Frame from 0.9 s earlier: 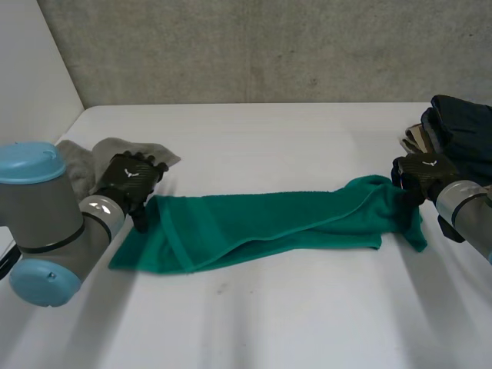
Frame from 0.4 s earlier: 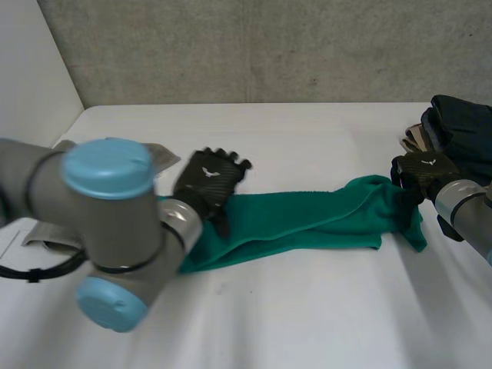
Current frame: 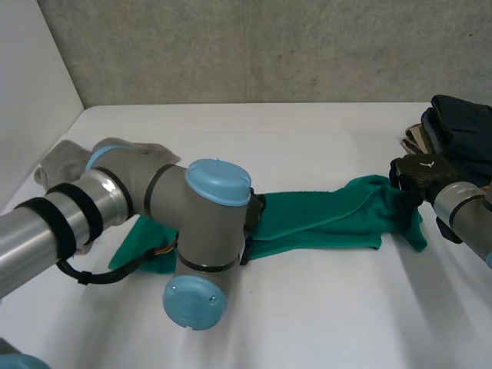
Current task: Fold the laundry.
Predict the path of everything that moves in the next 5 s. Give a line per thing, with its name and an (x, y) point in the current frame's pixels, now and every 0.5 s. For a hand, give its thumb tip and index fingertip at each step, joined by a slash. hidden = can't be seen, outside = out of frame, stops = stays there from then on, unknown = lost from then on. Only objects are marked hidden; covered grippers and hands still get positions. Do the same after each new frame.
green towel: (265, 224) (265, 224) (263, 152) (261, 81) (266, 128) (269, 166) (270, 173) (272, 184) (265, 144) (258, 105) (283, 238)
left robot hand: (244, 262)/(261, 208) (224, 224)/(234, 201) outside outside outside (154, 179)/(165, 155) (141, 190)/(153, 170) (124, 226)/(143, 206) (123, 169)/(137, 147) (121, 111)/(131, 88) (107, 306)/(142, 283)
right robot hand: (404, 208)/(394, 186) (402, 208)/(392, 185) outside outside outside (369, 204)/(370, 175) (383, 226)/(381, 201) (428, 231)/(415, 214) (418, 175)/(406, 157) (407, 119)/(397, 100) (466, 280)/(439, 260)

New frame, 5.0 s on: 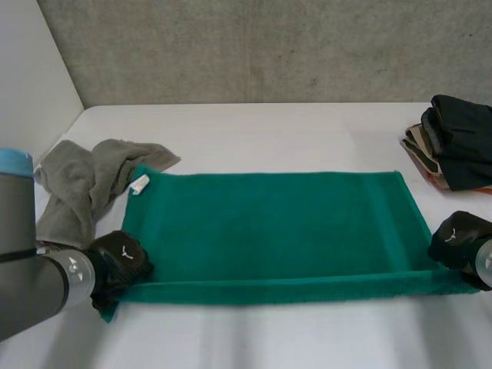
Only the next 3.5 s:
green towel: (283, 238) (284, 204) (280, 79) (274, 71) (269, 174) (270, 179) (287, 198) (299, 201)
left robot hand: (107, 306)/(142, 283) (171, 165)/(180, 154) outside outside (123, 214)/(139, 196) (111, 222)/(128, 205) (95, 247)/(123, 218) (114, 265)/(147, 220)
right robot hand: (466, 280)/(439, 260) (421, 175)/(410, 156) outside outside (429, 210)/(418, 193) (435, 217)/(421, 199) (456, 242)/(438, 222) (470, 231)/(454, 214)

